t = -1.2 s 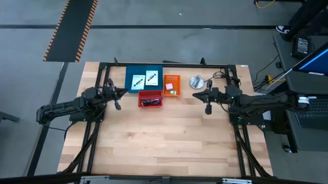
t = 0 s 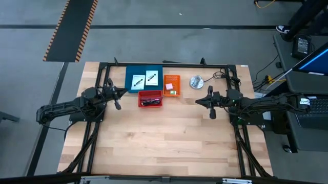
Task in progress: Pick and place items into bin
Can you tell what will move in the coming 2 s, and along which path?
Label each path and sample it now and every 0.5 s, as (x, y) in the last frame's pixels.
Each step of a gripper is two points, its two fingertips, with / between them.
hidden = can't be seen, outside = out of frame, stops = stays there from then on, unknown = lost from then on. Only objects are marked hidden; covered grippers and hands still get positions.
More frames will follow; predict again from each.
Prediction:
robot's right gripper: (196, 102)/(196, 102) (200, 107)/(200, 107) (205, 111)/(205, 111) stops

